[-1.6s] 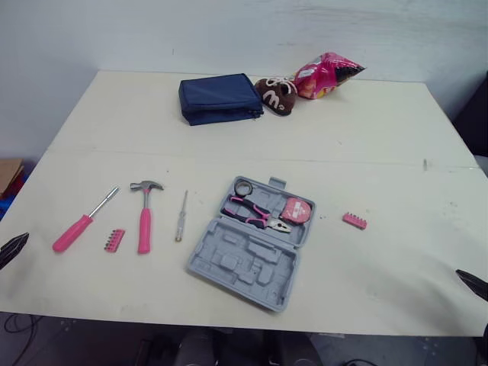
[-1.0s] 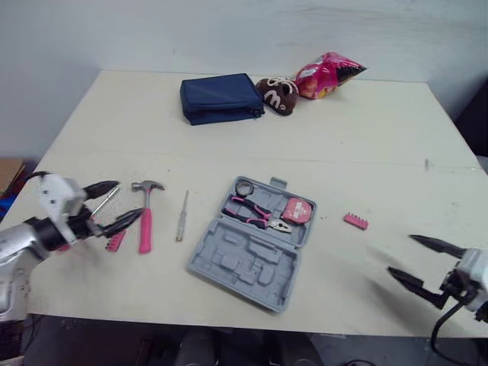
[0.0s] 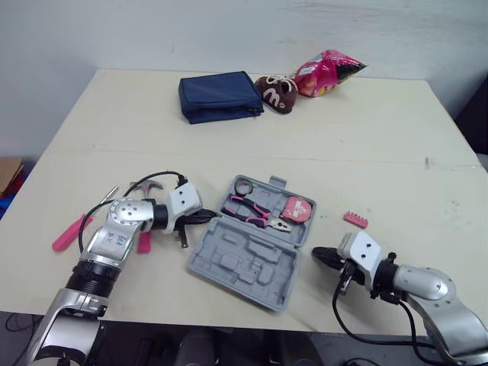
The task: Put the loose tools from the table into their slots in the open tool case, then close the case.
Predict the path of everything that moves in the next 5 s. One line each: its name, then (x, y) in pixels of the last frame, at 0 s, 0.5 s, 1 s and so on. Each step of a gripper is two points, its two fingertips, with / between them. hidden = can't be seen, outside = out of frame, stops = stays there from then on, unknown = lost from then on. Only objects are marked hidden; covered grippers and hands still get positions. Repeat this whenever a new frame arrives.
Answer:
grey plastic tool case: (252, 244) (257, 246) (261, 249) stops
clear tester screwdriver: (182, 217) (177, 217) (172, 217) (172, 217) (172, 217) (172, 217) (172, 217) (172, 217) (191, 221) (223, 226) (240, 232)
left gripper: (216, 213)/(215, 217) (218, 223)/(217, 226) (221, 233)/(218, 236) (146, 219)/(158, 229) (27, 219)/(48, 241) (45, 217)/(63, 241) (122, 213)/(157, 228) (154, 216)/(192, 223) (183, 218)/(209, 224) (218, 222)/(227, 230) (236, 228)/(238, 236)
right gripper: (313, 249)/(312, 252) (309, 246)/(309, 249) (304, 243)/(306, 246) (362, 238)/(353, 255) (436, 235)/(412, 270) (414, 230)/(395, 269) (354, 218)/(344, 264) (338, 219)/(329, 266) (343, 220)/(332, 266) (353, 221)/(340, 267) (357, 223)/(343, 268)

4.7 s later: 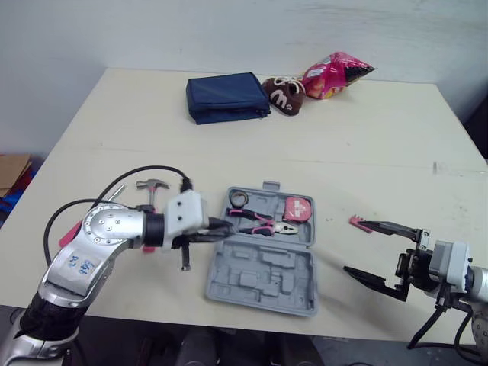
clear tester screwdriver: (236, 228) (243, 234) (250, 241) (256, 245) (256, 242) (256, 242) (256, 242) (253, 242) stops
left gripper: (233, 224)/(234, 233) (239, 231)/(240, 238) (245, 238)/(246, 243) (252, 242)/(252, 248) (261, 237)/(260, 244) (260, 231)/(256, 235) (260, 238)/(258, 241) (259, 241)/(257, 245) (196, 210)/(197, 217) outside outside
right gripper: (358, 222)/(343, 267) (357, 223)/(343, 268) (356, 224)/(342, 270) (356, 226)/(342, 271) (358, 230)/(345, 275) (360, 229)/(344, 274) (359, 229)/(342, 273) (359, 231)/(342, 274) (387, 232)/(369, 274) (470, 247)/(443, 284) (486, 250)/(458, 286)

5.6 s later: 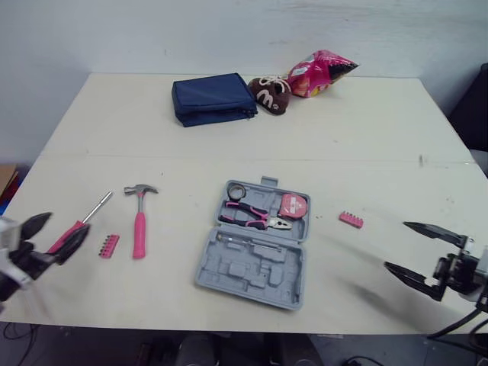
pink-handled claw hammer: (144, 217) (144, 217) (144, 217) (144, 217) (148, 197) (197, 216) (249, 259) (255, 259) stops
left gripper: (52, 213)/(89, 224) (124, 220)/(166, 223) (130, 213)/(172, 215) (135, 217)/(162, 219) (141, 199)/(158, 200) (189, 213)/(194, 223) (241, 248)/(237, 264) (250, 250)/(247, 264) (251, 248)/(248, 262) (264, 232)/(257, 262) (261, 246)/(258, 255)
right gripper: (403, 223)/(384, 262) (354, 216)/(343, 262) (343, 218)/(332, 268) (345, 227)/(335, 274) (348, 227)/(337, 273) (349, 225)/(337, 271) (346, 231)/(337, 279) (352, 245)/(342, 293) (365, 263)/(354, 311) (368, 269)/(356, 316) (364, 259)/(353, 307)

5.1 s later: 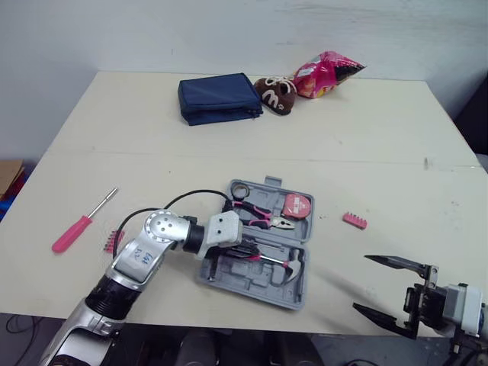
pink screwdriver bit holder: (114, 242) (114, 242) (114, 242) hidden hidden (110, 247) (110, 247) (110, 247) (110, 247) (114, 247) (123, 246)
left gripper: (259, 250)/(258, 254) (262, 254)/(260, 258) (259, 251)/(256, 255) (248, 239)/(245, 244) (237, 226)/(234, 233) (68, 198)/(97, 222) outside outside (66, 244)/(102, 254) (106, 245)/(135, 248) (118, 246)/(134, 250)
right gripper: (364, 256)/(352, 304) (355, 243)/(342, 291) (352, 234)/(338, 282) (358, 231)/(343, 279) (363, 228)/(348, 276) (422, 227)/(399, 268) (485, 249)/(453, 284) (425, 225)/(399, 266) (362, 213)/(345, 261) (349, 215)/(336, 265) (353, 218)/(338, 266)

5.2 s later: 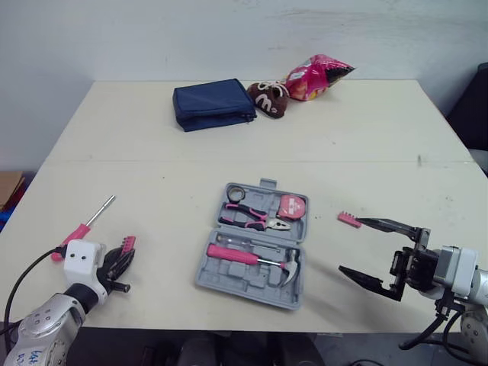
pink screwdriver bit holder: (127, 246) (160, 234) (199, 260) (215, 266) (220, 264) stops
left gripper: (123, 247)/(134, 250) (156, 233)/(165, 242) (199, 254)/(197, 269) (216, 259)/(212, 273) (222, 255)/(217, 273) (224, 247)/(220, 269) (222, 245)/(220, 259) (221, 252)/(219, 261) (220, 259)/(219, 262) (91, 213)/(116, 242) (0, 242)/(12, 267)
right gripper: (355, 219)/(339, 267) (351, 211)/(334, 259) (355, 216)/(339, 264) (362, 228)/(345, 274) (360, 226)/(342, 273) (355, 220)/(337, 267) (355, 222)/(337, 269) (358, 223)/(339, 269) (360, 225)/(341, 270) (448, 233)/(419, 270) (486, 248)/(486, 282)

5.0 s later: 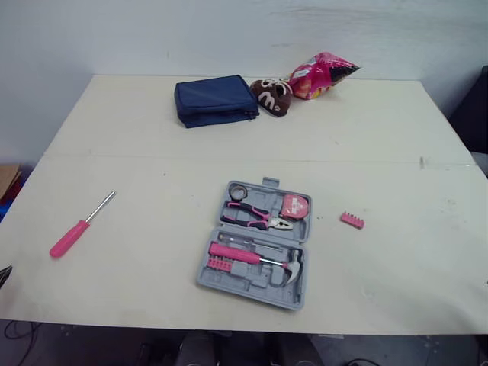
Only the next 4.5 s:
pink screwdriver bit holder: (355, 220) (355, 220) (355, 220) (354, 220) (354, 218) (351, 221) (300, 255) (278, 266) (265, 269) (253, 272)
left gripper: (0, 242)/(12, 267) (57, 210)/(86, 237) (176, 216)/(180, 260) (203, 227)/(200, 276) (205, 232)/(201, 281) (212, 230)/(207, 281) (212, 240)/(203, 292) (206, 246)/(197, 298) (199, 250)/(191, 302) (192, 254)/(185, 306)
right gripper: (486, 248)/(486, 282) (464, 229)/(434, 255) (386, 213)/(370, 240) (357, 211)/(346, 234) (358, 213)/(350, 226) (355, 216)/(351, 227) (302, 248)/(300, 263) (280, 258)/(278, 274) (268, 260)/(265, 277) (257, 263)/(253, 279)

